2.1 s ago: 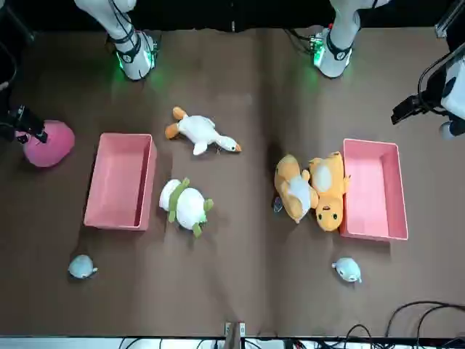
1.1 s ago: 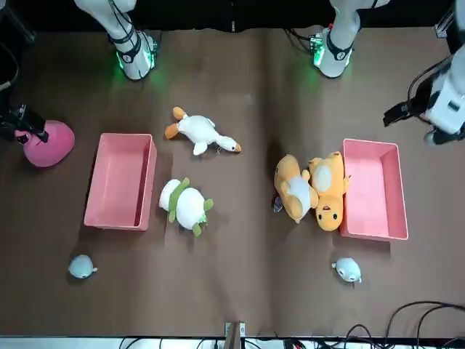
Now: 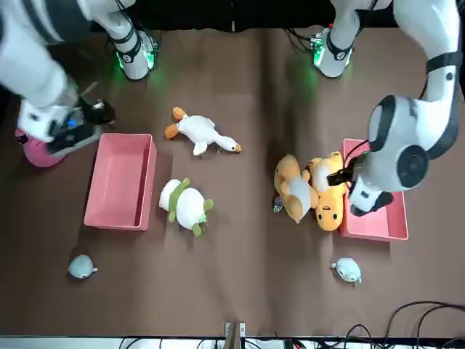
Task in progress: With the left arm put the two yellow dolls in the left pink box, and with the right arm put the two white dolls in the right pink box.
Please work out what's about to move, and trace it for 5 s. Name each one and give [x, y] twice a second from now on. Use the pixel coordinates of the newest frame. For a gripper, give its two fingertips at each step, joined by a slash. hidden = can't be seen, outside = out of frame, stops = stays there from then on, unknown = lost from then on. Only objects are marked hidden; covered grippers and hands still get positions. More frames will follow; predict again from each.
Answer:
white plush goose: [201, 132] [201, 132] [201, 132] [201, 132] [201, 132] [200, 130] [196, 128] [169, 137] [141, 153] [123, 166] [121, 170]
yellow plush hamster: [294, 188] [294, 188] [294, 188] [293, 188] [292, 188] [298, 183] [307, 175] [357, 167] [386, 169] [383, 177] [369, 184]
left gripper: [93, 134]/[100, 124] [162, 138]/[170, 128] [179, 135]/[189, 122] [190, 136]/[199, 121] [193, 138]/[201, 124] [194, 134]/[200, 123] [192, 130]/[197, 121] [165, 138]/[171, 130] [136, 151]/[145, 145] [117, 161]/[127, 155] [116, 165]/[125, 159]
right gripper: [330, 185]/[328, 177] [311, 204]/[308, 194] [303, 211]/[293, 203] [303, 206]/[285, 202] [301, 201]/[284, 201] [305, 196]/[290, 197] [313, 189]/[300, 191] [356, 185]/[350, 180] [379, 188]/[378, 177] [378, 192]/[377, 181] [373, 198]/[371, 185]

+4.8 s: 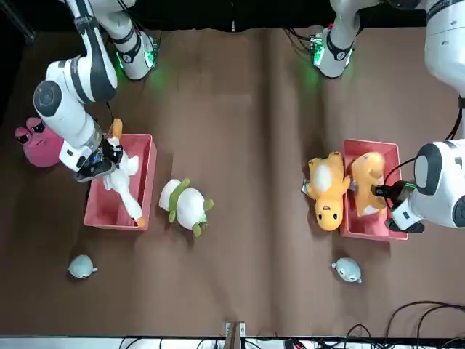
yellow plush dinosaur: [328, 190] [328, 190] [328, 190] [328, 190] [327, 192] [326, 192] [325, 191] [322, 190] [325, 177] [364, 161] [366, 169]
left gripper: [115, 164]/[124, 159] [117, 166]/[126, 160] [121, 171]/[129, 164] [131, 178]/[134, 164] [157, 180]/[164, 167] [171, 202]/[182, 186] [173, 204]/[184, 189] [174, 201]/[183, 188] stops
right gripper: [374, 197]/[373, 184] [370, 198]/[369, 187] [337, 200]/[336, 189] [322, 212]/[319, 201] [327, 213]/[321, 204] [329, 213]/[322, 204] [329, 211]/[321, 204] [324, 209]/[316, 202] [326, 194]/[319, 187] [367, 181]/[364, 171] [364, 188]/[360, 180]

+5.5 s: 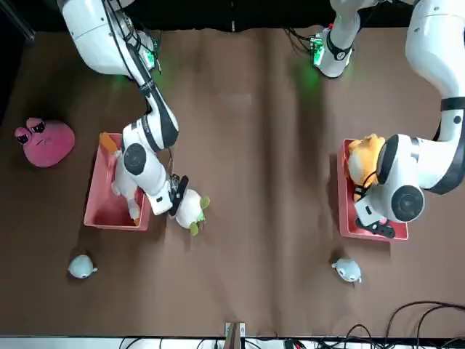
white plush with green limbs: [182, 204] [150, 192] [121, 180] [117, 173] [121, 175] [129, 179] [131, 184] stops
left gripper: [171, 198]/[179, 188] [142, 180]/[148, 168] [117, 163]/[120, 152] [115, 162]/[117, 152] [121, 163]/[123, 153] [129, 169]/[132, 159] [133, 177]/[135, 167] [132, 183]/[132, 170] [105, 176]/[106, 161] [72, 147]/[74, 136] [61, 128]/[64, 120]
right gripper: [361, 196]/[355, 188] [356, 199]/[350, 191] [352, 201]/[347, 193] [361, 196]/[360, 185] [386, 174]/[384, 162] [396, 151]/[394, 139] [395, 136]/[392, 123] [386, 126]/[384, 112] [385, 115]/[383, 100] [385, 109]/[384, 95] [388, 112]/[387, 97]

